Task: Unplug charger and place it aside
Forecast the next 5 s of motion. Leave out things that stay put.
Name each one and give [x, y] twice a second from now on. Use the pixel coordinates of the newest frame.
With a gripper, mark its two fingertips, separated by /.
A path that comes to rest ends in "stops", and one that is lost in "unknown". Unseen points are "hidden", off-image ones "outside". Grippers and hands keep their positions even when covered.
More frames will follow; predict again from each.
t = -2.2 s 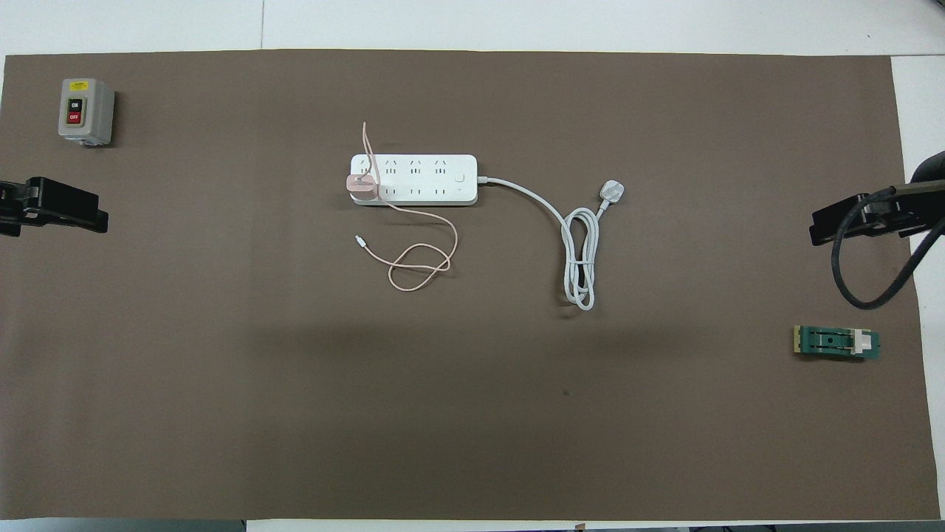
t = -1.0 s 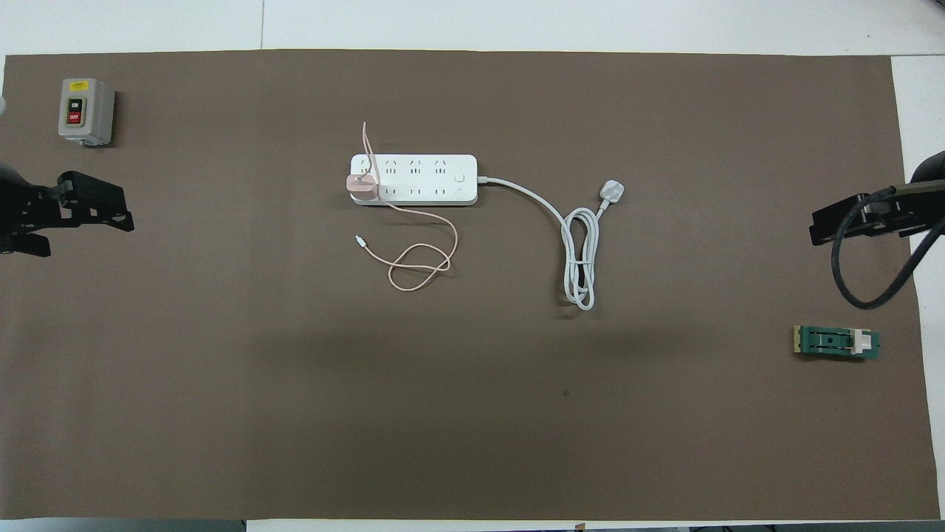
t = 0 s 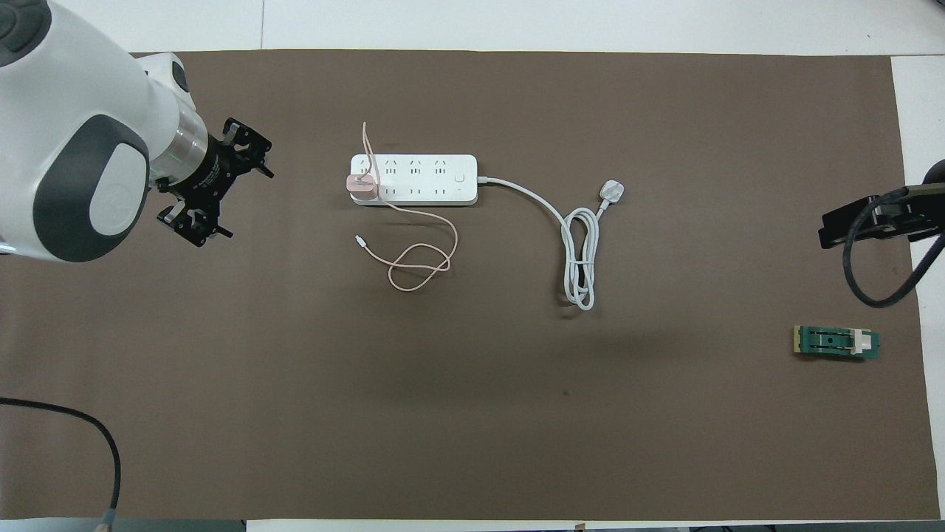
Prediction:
robot's left gripper: [269, 164]/[236, 220] [321, 140]/[307, 194] [348, 154]/[341, 206] [349, 150]/[346, 202] [358, 164]/[355, 215] [362, 163]/[359, 211] [362, 161]/[359, 209] [362, 162]/[360, 207] [362, 162]/[360, 205] [361, 170]/[359, 204] [360, 171]/[359, 205]
robot's right gripper: [912, 232]/[830, 238] [917, 220]/[835, 224] [887, 223]/[810, 194] [824, 237]/[777, 178] [709, 206]/[691, 141] [583, 158]/[578, 95] [509, 154]/[507, 96] [476, 181]/[469, 127] [462, 192]/[453, 141] [463, 194]/[456, 144] [461, 199]/[453, 149]

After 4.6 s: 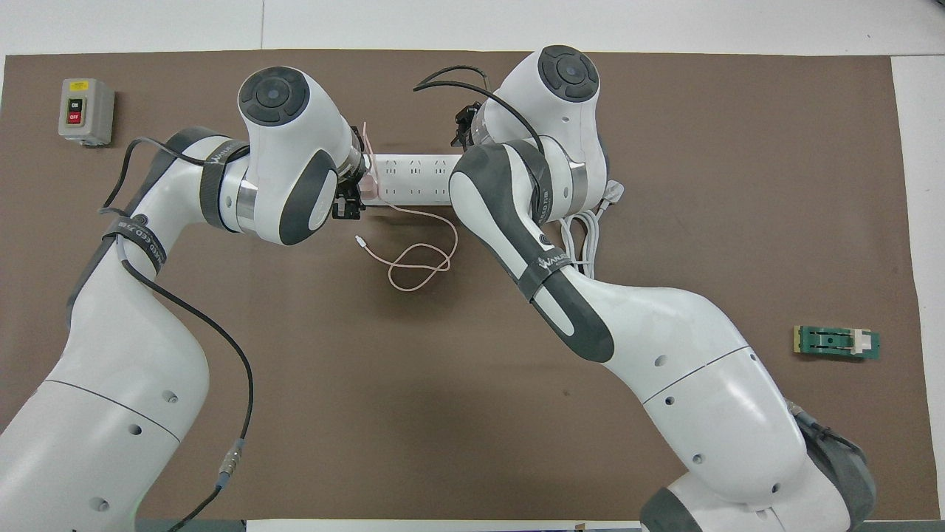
pink charger with cable: [362, 185] [362, 185] [362, 185] [362, 185] [362, 185] [362, 185] [362, 185] [362, 185] [328, 177] [198, 188] [113, 216]
robot's left gripper: [361, 171]/[359, 205] [360, 172]/[359, 204] [361, 180]/[360, 197] [361, 180]/[360, 197] [361, 180]/[360, 197] [361, 180]/[360, 197] [361, 180]/[360, 197] [360, 180]/[360, 197] [331, 173]/[330, 191] [201, 182]/[194, 201] [67, 212]/[53, 229]
robot's right gripper: [464, 196]/[456, 146] [460, 200]/[452, 151] [453, 203]/[445, 153] [452, 203]/[445, 154] [454, 203]/[447, 154] [452, 204]/[447, 156] [451, 203]/[447, 156] [451, 203]/[447, 156] [451, 203]/[447, 156] [453, 203]/[449, 154] [476, 171]/[472, 115]

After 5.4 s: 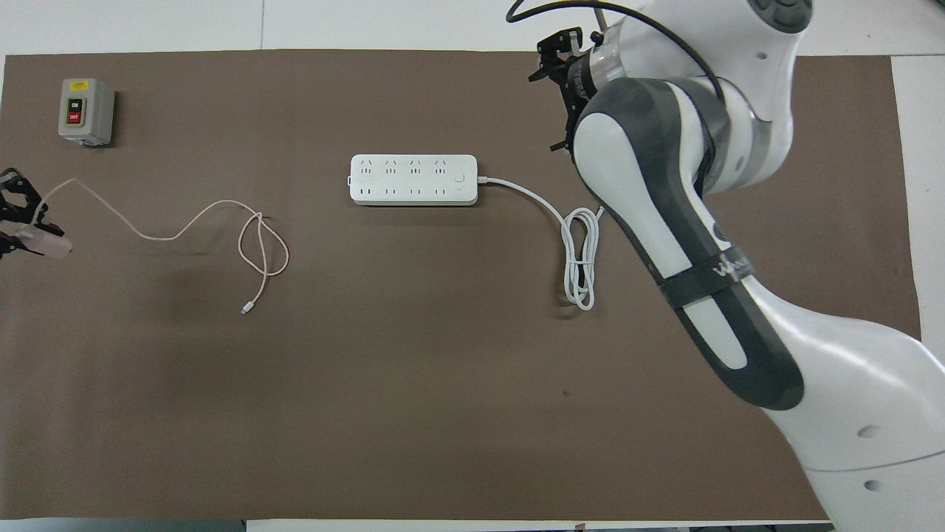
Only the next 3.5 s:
pink charger with cable: [47, 242] [138, 253] [185, 235] [193, 226] stops
robot's left gripper: [56, 233]/[41, 249] [147, 243]/[133, 256] [150, 215]/[107, 254] [143, 179]/[89, 214] [142, 208]/[74, 226] [137, 244]/[57, 253] stops
robot's right gripper: [561, 143]/[542, 80] [711, 163]/[664, 111] [798, 190]/[725, 169] [867, 230]/[788, 218] [887, 256]/[807, 246] [891, 260]/[810, 250] [902, 256]/[820, 252] [905, 240]/[824, 246]

